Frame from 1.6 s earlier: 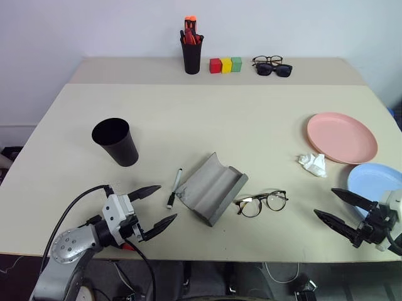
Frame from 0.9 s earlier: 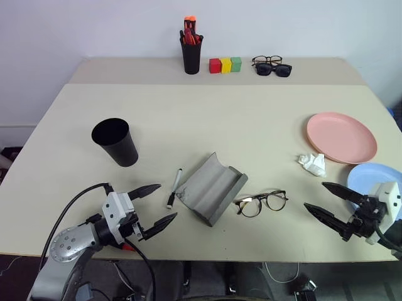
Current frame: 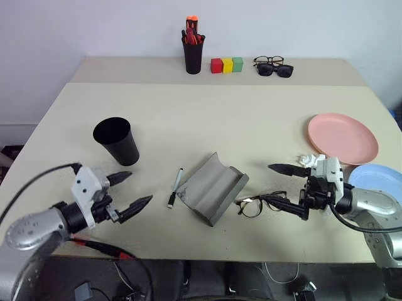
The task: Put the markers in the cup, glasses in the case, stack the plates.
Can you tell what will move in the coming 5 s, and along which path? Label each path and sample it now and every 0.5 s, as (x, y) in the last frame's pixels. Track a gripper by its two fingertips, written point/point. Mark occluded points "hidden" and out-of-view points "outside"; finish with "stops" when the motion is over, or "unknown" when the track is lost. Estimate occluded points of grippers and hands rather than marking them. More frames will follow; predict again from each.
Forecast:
left gripper: (133, 172)/(153, 196) (136, 174)/(155, 199) (140, 176)/(158, 201) (139, 177)/(158, 201) (134, 178)/(157, 195) (138, 178)/(161, 192) (147, 178)/(170, 190) (157, 179)/(180, 188) (157, 182)/(175, 189) (160, 185)/(172, 190) (163, 189)/(168, 191)
right gripper: (268, 166)/(259, 196) (266, 166)/(257, 195) (264, 167)/(255, 194) (263, 166)/(253, 193) (263, 166)/(253, 193) (264, 166)/(253, 192) (266, 165)/(254, 192) (269, 165)/(257, 191) (270, 164)/(257, 191) (268, 163)/(256, 190) (267, 163)/(255, 188)

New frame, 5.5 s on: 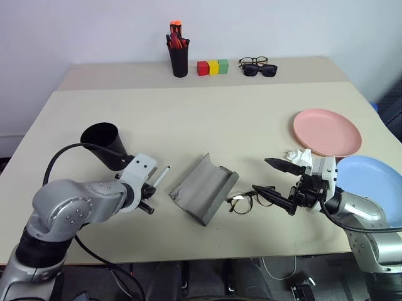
white marker with black cap: (156, 184) (159, 161) (126, 123) (83, 117) (91, 114) (110, 125) hidden hidden hidden hidden hidden
black cup: (106, 145) (112, 142) stops
left gripper: (151, 186)/(155, 189) (153, 162)/(158, 166) (122, 126)/(130, 127) (81, 124)/(89, 121) (86, 119)/(98, 116) (94, 120)/(125, 118) (121, 117)/(161, 123) (151, 129)/(181, 147) (160, 134)/(187, 156) (164, 146)/(187, 170) (169, 165)/(188, 191)
right gripper: (264, 159)/(252, 186) (258, 152)/(246, 179) (261, 147)/(250, 174) (262, 148)/(252, 175) (264, 152)/(255, 179) (270, 157)/(260, 184) (274, 161)/(263, 186) (274, 161)/(261, 186) (281, 157)/(265, 182) (290, 156)/(274, 181) (301, 157)/(284, 181)

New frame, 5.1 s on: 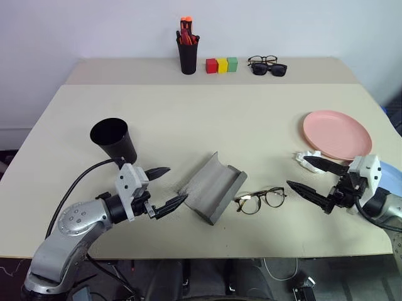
left gripper: (170, 169)/(188, 195) (164, 180)/(182, 207) (167, 184)/(183, 213) (169, 180)/(185, 208) (166, 175)/(183, 201) (164, 173)/(181, 198) (166, 173)/(183, 198) (168, 169)/(186, 194) (168, 168)/(186, 192) (164, 174)/(182, 197) (156, 178)/(175, 201)
right gripper: (303, 157)/(286, 181) (314, 165)/(297, 190) (315, 167)/(298, 193) (316, 163)/(299, 188) (315, 159)/(298, 183) (314, 158)/(297, 182) (314, 159)/(297, 182) (313, 160)/(296, 183) (313, 163)/(296, 185) (311, 167)/(293, 188) (305, 167)/(288, 189)

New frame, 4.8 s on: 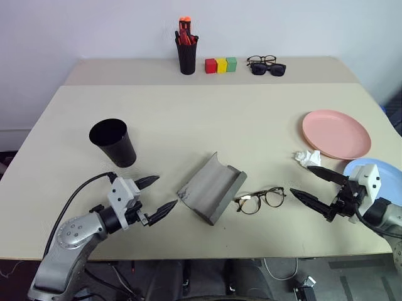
left gripper: (160, 176)/(178, 200) (151, 180)/(170, 203) (151, 181)/(171, 204) (156, 177)/(177, 200) (160, 169)/(182, 193) (165, 168)/(187, 191) (167, 170)/(188, 193) (162, 170)/(184, 193) (149, 169)/(172, 188) (135, 167)/(161, 182) (75, 189)/(107, 188)
right gripper: (307, 167)/(290, 189) (303, 167)/(285, 188) (293, 162)/(276, 183) (291, 167)/(275, 189) (293, 169)/(278, 192) (296, 169)/(282, 192) (297, 166)/(281, 189) (295, 165)/(281, 188) (294, 165)/(280, 188) (293, 166)/(280, 189) (271, 164)/(268, 201)

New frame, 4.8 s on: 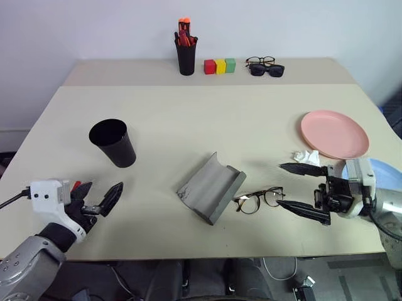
red and black marker: (65, 210) (65, 210) (65, 210) (84, 200) (59, 134) (45, 92) (82, 93) (96, 97) (112, 132) hidden hidden
left gripper: (92, 182)/(122, 182) (50, 200)/(84, 198) (39, 216)/(75, 218) (79, 206)/(87, 208) (60, 145)/(67, 145) (51, 107)/(60, 105) (85, 107)/(93, 107) (97, 110)/(106, 110) (89, 113)/(119, 121) (148, 97)/(174, 112) (201, 150)/(215, 163)
right gripper: (280, 166)/(276, 201) (259, 163)/(257, 200) (249, 159)/(247, 196) (251, 157)/(248, 193) (261, 150)/(255, 185) (266, 146)/(259, 180) (268, 144)/(260, 177) (271, 143)/(261, 175) (275, 144)/(264, 175) (285, 146)/(272, 173) (295, 152)/(278, 177)

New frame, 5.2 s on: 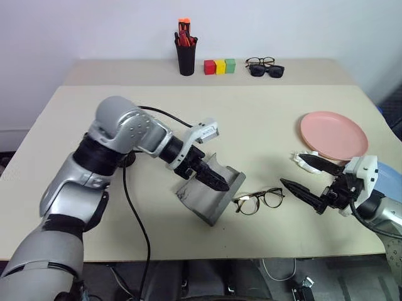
gray glasses case: (210, 190) (212, 189) (214, 189) (208, 185) (206, 176) (212, 160) (225, 157) (228, 162) (224, 165) stops
black cup: (112, 143) (112, 141) (112, 141) (112, 141) (113, 141) (115, 140) (119, 138) (118, 138) (116, 139) stops
left gripper: (220, 179)/(229, 189) (228, 186)/(241, 203) (224, 190)/(246, 204) (225, 186)/(232, 192) (223, 183)/(226, 187) (219, 172)/(221, 176) (229, 174)/(229, 178) (234, 170)/(236, 182) (223, 155)/(226, 176) (203, 154)/(204, 179) (192, 185)/(192, 213)
right gripper: (298, 154)/(280, 179) (299, 152)/(279, 177) (301, 152)/(281, 176) (302, 151)/(281, 175) (304, 150)/(282, 173) (302, 150)/(280, 173) (304, 155)/(281, 178) (303, 154)/(281, 178) (297, 160)/(282, 188) (282, 169)/(278, 200) (261, 178)/(261, 209)

